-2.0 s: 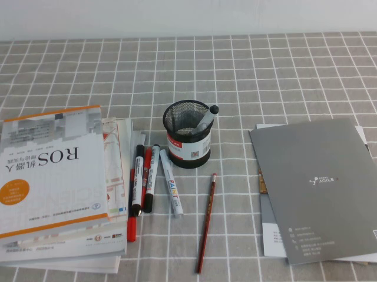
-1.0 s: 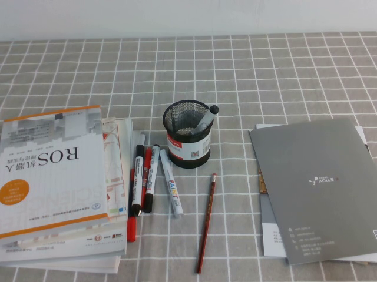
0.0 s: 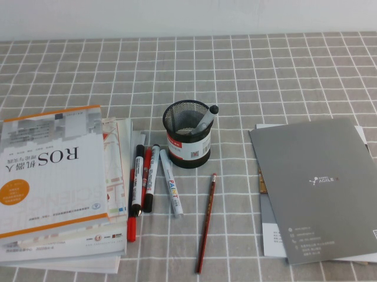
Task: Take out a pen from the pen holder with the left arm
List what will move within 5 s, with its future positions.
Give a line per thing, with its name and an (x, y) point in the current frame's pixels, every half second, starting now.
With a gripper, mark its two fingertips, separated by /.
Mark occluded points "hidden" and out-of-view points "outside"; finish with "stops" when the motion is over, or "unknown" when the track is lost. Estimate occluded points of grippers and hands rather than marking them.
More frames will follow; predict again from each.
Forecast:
thin silver pen: (177, 135) (177, 135) (177, 135) (177, 135) hidden hidden hidden hidden (201, 128) (172, 109) (137, 92)
black mesh pen holder: (188, 135) (188, 135) (188, 135) (188, 135) (188, 135) (188, 135) (188, 135) (189, 135) (196, 139) (199, 140) (199, 140)
grey marker with black end: (197, 130) (197, 130) (197, 130) (197, 130) (197, 130) (197, 130) (197, 130) (199, 129) (205, 126) stops
black robot gripper: outside outside outside (130, 105)/(142, 109) (176, 108)/(199, 127) (194, 117)/(219, 142) (197, 117)/(220, 138) (193, 119)/(212, 130) (200, 108)/(210, 115) (171, 83)/(177, 88) (129, 64)/(136, 68)

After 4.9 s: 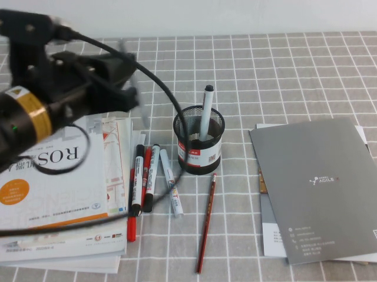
thin silver pen: (134, 84) (142, 124) (126, 158) (126, 179) (148, 181) (161, 183) stops
black robot gripper: (127, 56)/(134, 59) (134, 94)/(141, 100) (124, 127)/(134, 134) (127, 143)/(138, 151) (143, 136)/(150, 151) (138, 147)/(145, 164) (104, 183)/(111, 194) (70, 219)/(78, 225) (13, 229)/(19, 232) outside outside

